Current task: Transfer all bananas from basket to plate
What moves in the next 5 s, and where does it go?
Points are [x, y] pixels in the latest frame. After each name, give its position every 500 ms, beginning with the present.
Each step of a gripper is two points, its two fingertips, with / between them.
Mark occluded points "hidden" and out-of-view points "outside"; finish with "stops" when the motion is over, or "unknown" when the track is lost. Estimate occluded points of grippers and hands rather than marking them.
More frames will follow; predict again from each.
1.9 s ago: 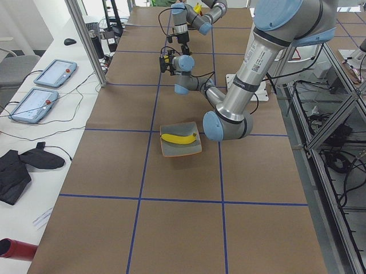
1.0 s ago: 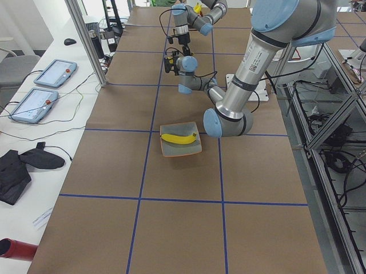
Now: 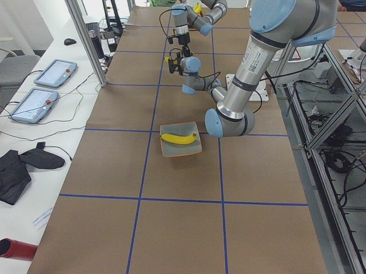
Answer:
yellow banana: [178, 60] [178, 60] [178, 61] [177, 62] [175, 65] [171, 68] [164, 70] [167, 85] [171, 100] [174, 112] [177, 118]
robot's left gripper: [178, 69]/[177, 58] [178, 67]/[178, 60] [179, 66]/[178, 59] [179, 67]/[178, 61] [177, 70]/[177, 64] [173, 73]/[173, 67] [165, 77]/[164, 70] [157, 89]/[156, 82] [165, 105]/[164, 98] [172, 119]/[172, 111] [175, 123]/[175, 116]
robot's right gripper: [189, 64]/[188, 63] [189, 65]/[188, 64] [189, 64]/[187, 62] [187, 63]/[186, 60] [188, 59]/[186, 56] [186, 51]/[186, 49] [180, 41]/[180, 40] [174, 40]/[174, 37] stops

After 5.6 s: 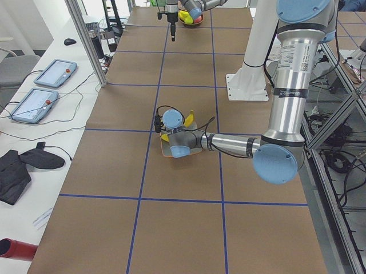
yellow banana: [180, 126] [180, 129] [180, 132] [180, 135] stops
robot's left gripper: [178, 129]/[178, 122] [179, 133]/[178, 120] [176, 132]/[176, 116] [155, 124]/[154, 108] [136, 130]/[137, 114] [133, 133]/[134, 118] [133, 132]/[135, 116] [132, 129]/[134, 114] stops
robot's right gripper: [174, 42]/[174, 38] [174, 42]/[174, 39] [173, 41]/[173, 37] [166, 35]/[167, 30] [164, 24]/[164, 18] [175, 12]/[173, 6] [191, 10]/[186, 5] [198, 9]/[193, 4] [200, 10]/[195, 5] stops

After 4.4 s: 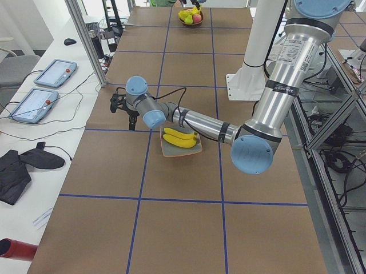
yellow banana: [192, 11] [192, 11] [191, 11] [191, 11] [190, 11] [189, 8] [187, 4] [184, 7] [179, 18] [173, 29] [175, 37]
robot's left gripper: [132, 128]/[134, 113] [132, 128]/[134, 113] [132, 127]/[134, 112] [132, 126]/[134, 111] [132, 126]/[134, 111] [132, 126]/[134, 111] [132, 126]/[135, 111] [135, 125]/[137, 110] [139, 111]/[139, 97] [144, 97]/[143, 82] [152, 83]/[151, 68]
robot's right gripper: [200, 11]/[195, 6] [200, 12]/[196, 7] [200, 13]/[196, 9] [200, 13]/[196, 10] [200, 13]/[197, 11] [198, 13]/[196, 11] [198, 8]/[196, 6] [187, 1]/outside [175, 11]/[173, 9] [177, 29]/[176, 27] [186, 44]/[186, 42]

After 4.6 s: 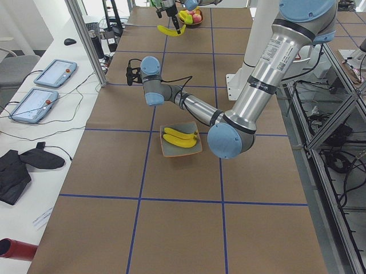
yellow banana: [172, 32] [176, 38] [180, 45] [182, 47] [183, 47] [184, 48] [185, 48] [186, 48] [185, 49] [185, 50] [184, 52]
robot's left gripper: [146, 92]/[146, 77] [154, 79]/[154, 64] [162, 67]/[162, 52] [168, 58]/[169, 43] [175, 58]/[175, 43] [178, 57]/[179, 43] [178, 56]/[179, 43] [179, 55]/[179, 44] [180, 53]/[180, 46] [180, 53]/[180, 47] [180, 57]/[179, 51]
robot's right gripper: [180, 35]/[179, 33] [188, 45]/[188, 43] [189, 47]/[189, 46] [190, 50]/[190, 49] [191, 50]/[190, 49] [192, 50]/[191, 49] [192, 51]/[192, 50] [193, 50]/[192, 50] [193, 51]/[192, 50] [191, 50]/[191, 47] [189, 46]/[189, 44]

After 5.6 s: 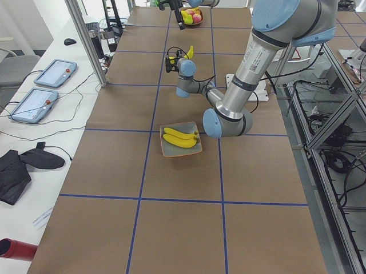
yellow banana: [181, 58] [178, 71] [174, 83] [170, 95] [176, 104] [182, 113] [185, 118] [186, 120] [186, 123] [185, 127] [184, 131]
robot's left gripper: [177, 63]/[177, 57] [164, 72]/[163, 66] [158, 86]/[157, 80] [162, 100]/[163, 93] [169, 112]/[170, 106] [174, 120]/[175, 113] [177, 122]/[178, 115] [179, 123]/[180, 117] [180, 125]/[181, 119] [179, 128]/[181, 117] [178, 130]/[180, 115]
robot's right gripper: [182, 31]/[184, 30] [172, 26]/[174, 24] [169, 29]/[170, 25] [170, 30]/[170, 25] [170, 30]/[171, 25] [170, 30]/[171, 25] [171, 31]/[171, 26] [171, 32]/[172, 27] stops

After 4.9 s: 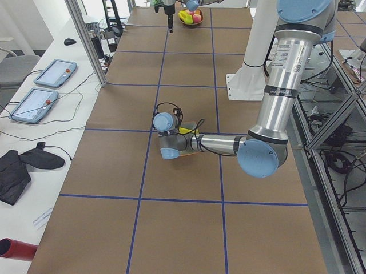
robot's left gripper: [178, 130]/[180, 115] [169, 122]/[170, 106] [151, 106]/[150, 90] [132, 112]/[131, 95] [122, 127]/[125, 111] [124, 126]/[128, 111] [126, 127]/[129, 112] [127, 126]/[131, 111] [128, 125]/[132, 110] [128, 123]/[132, 108] [128, 121]/[133, 106]
robot's right gripper: [172, 33]/[172, 28] [172, 33]/[172, 28] [171, 32]/[171, 26] [168, 27]/[169, 21] [172, 17]/[171, 10] [180, 4]/outside [189, 6]/[185, 1] [194, 7]/[190, 3] [196, 8]/[192, 4] stops

